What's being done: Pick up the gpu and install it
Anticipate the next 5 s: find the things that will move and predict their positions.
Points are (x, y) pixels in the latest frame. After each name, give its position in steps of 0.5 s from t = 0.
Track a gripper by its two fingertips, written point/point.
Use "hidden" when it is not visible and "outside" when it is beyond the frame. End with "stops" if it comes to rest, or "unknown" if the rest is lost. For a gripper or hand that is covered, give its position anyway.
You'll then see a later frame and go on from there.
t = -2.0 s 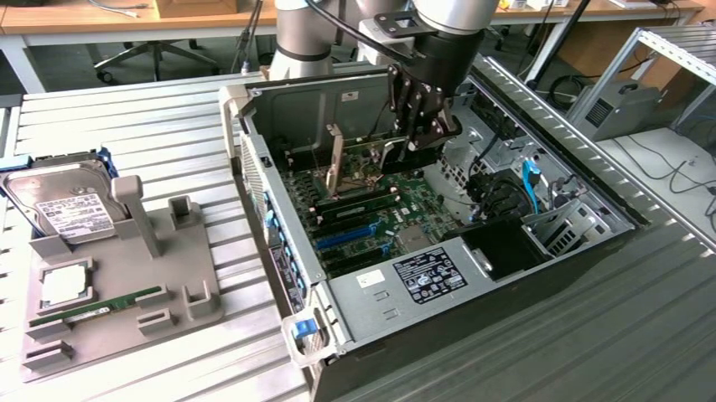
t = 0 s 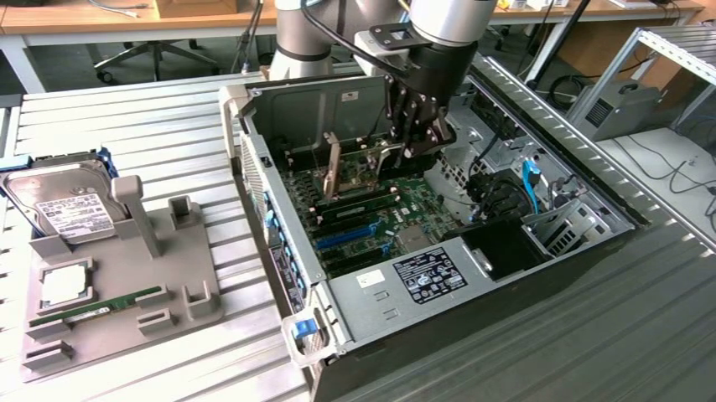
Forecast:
graphics card with metal bracket: (379, 165) (377, 166) (374, 166) (373, 166) (372, 167) (371, 167) (369, 168) (368, 168) (367, 169) (366, 173) (365, 176)
gripper: (397, 151)/(403, 160) (397, 152)/(402, 161) (394, 152)/(399, 161) (393, 152)/(399, 162) (392, 153)/(398, 162) (390, 153)/(396, 162) (389, 153)/(394, 163) (387, 154)/(393, 163) (386, 155)/(392, 164) (385, 157)/(390, 167) (383, 162)/(389, 171)

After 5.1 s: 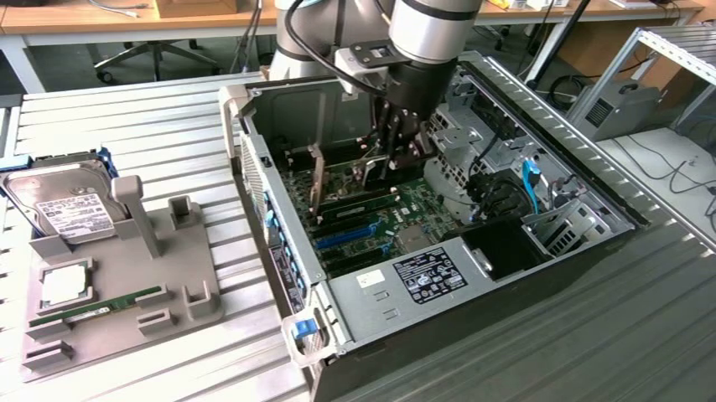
graphics card with metal bracket: (365, 176) (365, 180) (365, 184) (369, 199) (364, 205) (361, 208) stops
gripper: (383, 163)/(389, 172) (383, 165)/(388, 174) (384, 167)/(390, 176) (388, 181)/(394, 191) (379, 192)/(384, 201) (378, 193)/(383, 203) (376, 194)/(381, 203) stops

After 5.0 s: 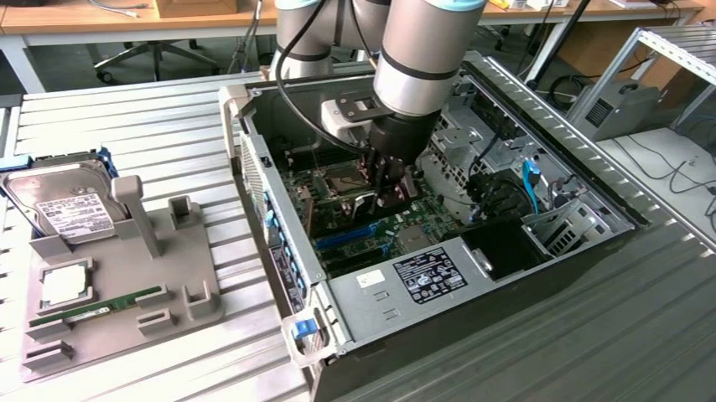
graphics card with metal bracket: (356, 211) (355, 211) (354, 212) (353, 213) (351, 214) (350, 216) (349, 217) (348, 219) stops
gripper: (372, 196)/(378, 206) (372, 196)/(378, 206) (371, 197)/(376, 207) (370, 197)/(375, 207) (369, 199)/(374, 208) (367, 201)/(372, 210) (368, 203)/(373, 213) (365, 204)/(370, 214) stops

